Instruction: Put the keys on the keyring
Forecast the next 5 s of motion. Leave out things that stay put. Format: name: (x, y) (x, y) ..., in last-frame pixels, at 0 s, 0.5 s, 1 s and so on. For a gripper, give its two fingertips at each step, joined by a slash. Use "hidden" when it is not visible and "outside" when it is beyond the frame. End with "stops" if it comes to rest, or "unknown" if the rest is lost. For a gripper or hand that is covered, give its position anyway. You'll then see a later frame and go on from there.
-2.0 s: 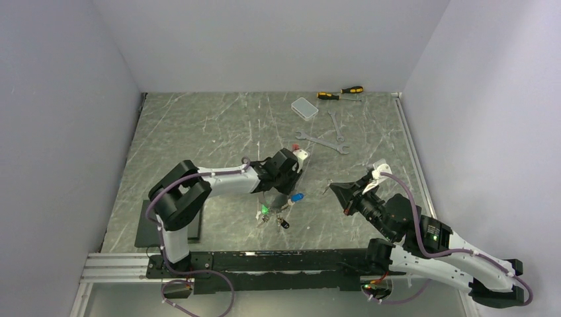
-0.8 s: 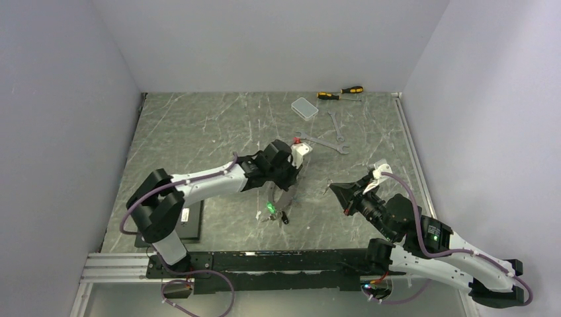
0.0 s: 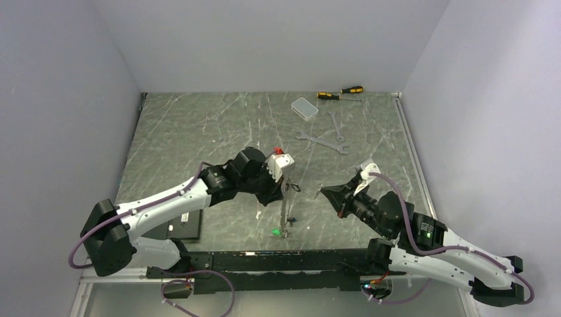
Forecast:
small silver key: (317, 193) (309, 190) (301, 192) (294, 198) (292, 199) (293, 198) (294, 197) stops
robot's left gripper: (283, 197)/(283, 197) (283, 197)/(283, 197) (285, 198)/(285, 198) (290, 194)/(290, 194) (290, 193)/(290, 193) (292, 192)/(292, 192) stops
robot's right gripper: (322, 188)/(322, 188) (307, 192)/(307, 192) (302, 190)/(303, 190) (296, 196)/(296, 196) (295, 195)/(295, 195) (295, 196)/(295, 196) (300, 192)/(300, 192) stops

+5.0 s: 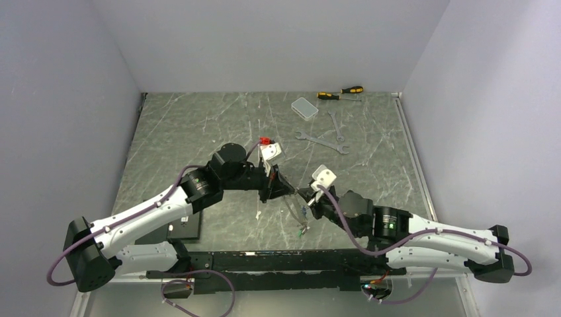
large metal keyring plate with coloured tags: (293, 206) (290, 213) (284, 217) (277, 221) (274, 225) (276, 221) (279, 215) (283, 212) (283, 211) (281, 212) (278, 214)
small silver key: (296, 193) (293, 210) (295, 238) (301, 260) (305, 262) (294, 231) (284, 202) (285, 200) (282, 201) stops
robot's left gripper: (294, 191)/(294, 191) (291, 194)/(291, 194) (284, 202)/(284, 202) (278, 211)/(278, 211) (275, 217)/(275, 217) (273, 212)/(273, 212) (281, 200)/(281, 200) stops
robot's right gripper: (299, 190)/(299, 190) (299, 204)/(299, 204) (292, 233)/(292, 232) (301, 256)/(301, 255) (312, 268)/(312, 268) (293, 215)/(293, 215) (289, 197)/(289, 196) (287, 195)/(287, 195) (286, 198)/(286, 197) stops

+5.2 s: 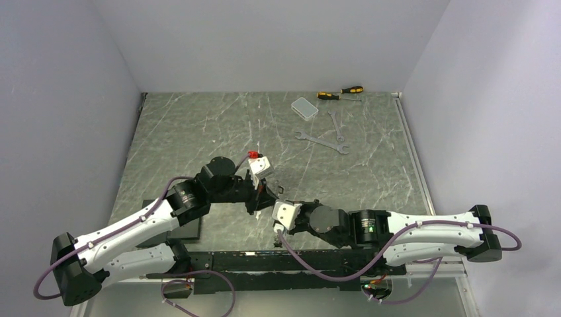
large metal keyring plate with coloured tags: (278, 215) (276, 215) (278, 215) (279, 215) (279, 216) (280, 218) (279, 223) (275, 226) (272, 227) stops
small silver key: (278, 202) (277, 203) (276, 204) (276, 204) (278, 206) (282, 209) (282, 214) (279, 216) (276, 217) stops
robot's left gripper: (279, 201)/(279, 201) (280, 201)/(280, 201) (279, 202)/(279, 202) (278, 203)/(278, 203) (281, 204)/(281, 204) (281, 205)/(281, 205) (280, 209)/(280, 209) (273, 212)/(273, 212) stops
robot's right gripper: (285, 202)/(285, 201) (284, 202)/(284, 201) (282, 200)/(282, 200) (280, 204)/(281, 201) (280, 212)/(282, 201) (285, 209)/(290, 192) (288, 201)/(291, 185) (284, 203)/(283, 186) (279, 211)/(276, 198) (277, 212)/(274, 201) (276, 215)/(272, 206)

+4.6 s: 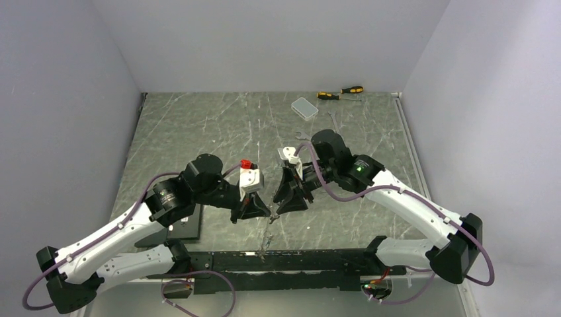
small silver key: (273, 218) (273, 219) (273, 220) (274, 219) (275, 217) (271, 210) (269, 217) (268, 223) (269, 227) stops
robot's right gripper: (277, 212)/(274, 202) (275, 217)/(272, 208) (273, 215)/(272, 213) (274, 214)/(274, 214) (276, 211)/(276, 211) (273, 201)/(273, 200) (272, 195)/(275, 191) (284, 209)/(285, 197) (283, 223)/(281, 206) (274, 237)/(270, 220) (269, 233)/(267, 225)

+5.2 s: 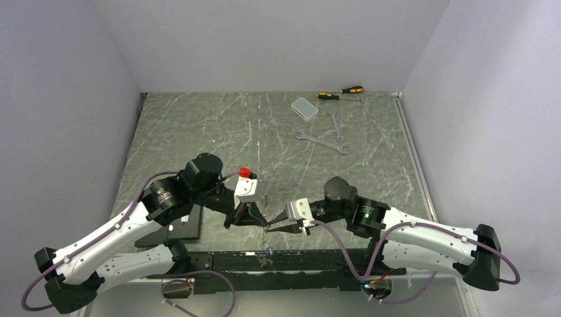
large metal keyring plate with coloured tags: (265, 237) (263, 234) (262, 231) (268, 229) (269, 228) (272, 222) (269, 225) (262, 232) (263, 235) (267, 237) (261, 238)
small silver key: (266, 229) (268, 226) (269, 223) (272, 219) (271, 215) (270, 211) (269, 219) (267, 230) (266, 230) (266, 230) (264, 235)
robot's left gripper: (266, 224)/(266, 224) (266, 224)/(266, 224) (267, 222)/(267, 222) (268, 220)/(268, 220) (267, 218)/(267, 218) (267, 210)/(267, 210) (265, 216)/(265, 216) (265, 222)/(265, 222) stops
robot's right gripper: (268, 231)/(266, 226) (267, 228)/(267, 228) (269, 223)/(269, 223) (273, 217)/(273, 217) (273, 212)/(273, 212) (272, 200)/(272, 200) (278, 204)/(284, 189) (276, 227)/(275, 214) (274, 227)/(272, 217) (268, 226)/(267, 220) (264, 232)/(263, 225)

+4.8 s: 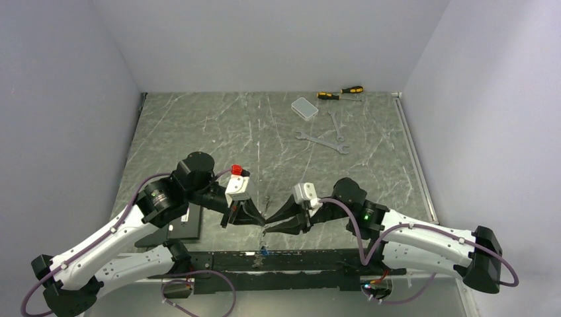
large metal keyring plate with coloured tags: (262, 236) (258, 243) (266, 249) (279, 265) (280, 265) (271, 241) (274, 202) stops
small silver key: (264, 233) (265, 239) (274, 245) (295, 272) (295, 272) (286, 257) (283, 226) (284, 225) (284, 226) stops
robot's left gripper: (265, 223)/(265, 223) (266, 222)/(266, 222) (265, 208)/(265, 212) (244, 184)/(257, 201) (240, 183)/(254, 200) (237, 181)/(252, 199) (235, 180)/(250, 196) stops
robot's right gripper: (266, 230)/(264, 223) (262, 235)/(260, 227) (262, 221)/(264, 209) (277, 233)/(288, 223) (286, 244)/(294, 237) (280, 220)/(284, 217) (286, 184)/(295, 180) (279, 205)/(292, 199) (279, 215)/(286, 212) (282, 219)/(293, 214) (280, 225)/(291, 220)

